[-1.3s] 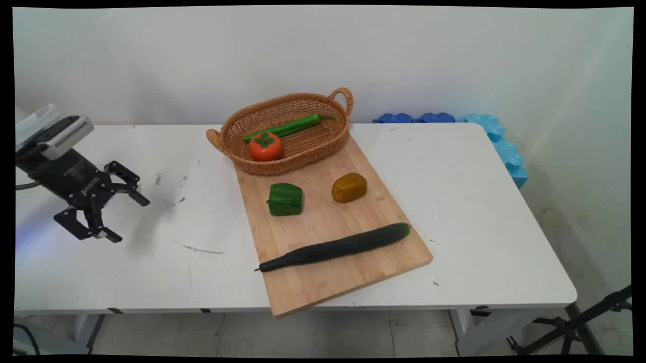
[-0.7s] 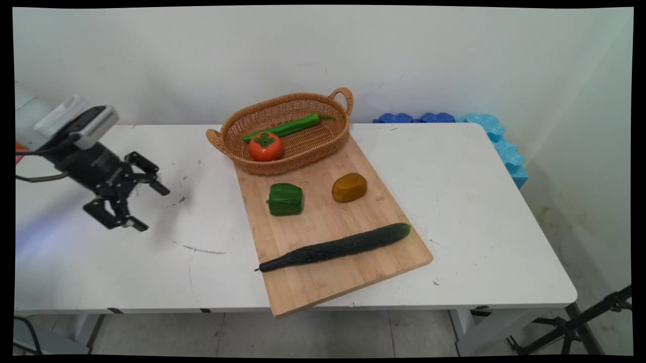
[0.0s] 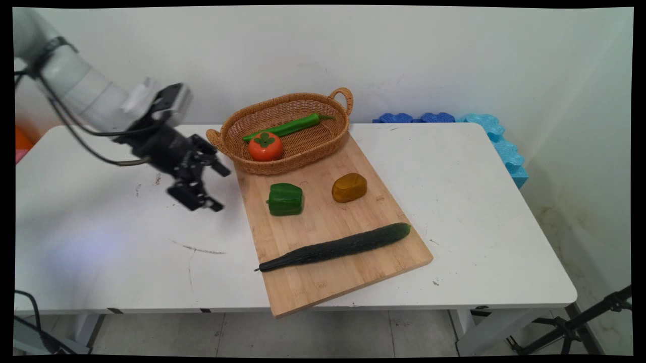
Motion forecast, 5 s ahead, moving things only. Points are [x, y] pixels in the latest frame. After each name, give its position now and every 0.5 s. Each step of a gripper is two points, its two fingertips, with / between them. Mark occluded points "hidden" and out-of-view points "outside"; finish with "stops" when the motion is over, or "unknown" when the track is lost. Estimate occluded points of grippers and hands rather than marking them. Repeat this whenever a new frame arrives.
brown kiwi fruit: [349, 188] [349, 188] [349, 188] [349, 188] [349, 188] [350, 187] [352, 183] [354, 167] [349, 139] [329, 118] [312, 113]
black two-finger gripper: [221, 209]/[229, 173] [276, 199]/[273, 166] [316, 194]/[307, 164] [337, 195]/[328, 167] [347, 196]/[339, 172] [349, 194]/[343, 176] [350, 190]/[344, 174] [352, 174]/[346, 158] [346, 147]/[341, 130] [326, 125]/[321, 109] [310, 119]/[306, 104]

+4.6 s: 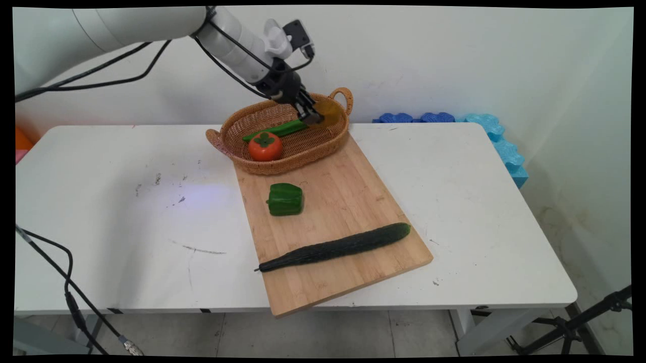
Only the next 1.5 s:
brown kiwi fruit: [324, 114] [309, 113] [310, 122] [307, 132]
black two-finger gripper: [321, 121]/[317, 105] [307, 119]/[303, 104] [309, 127]/[304, 111] [313, 134]/[304, 115]

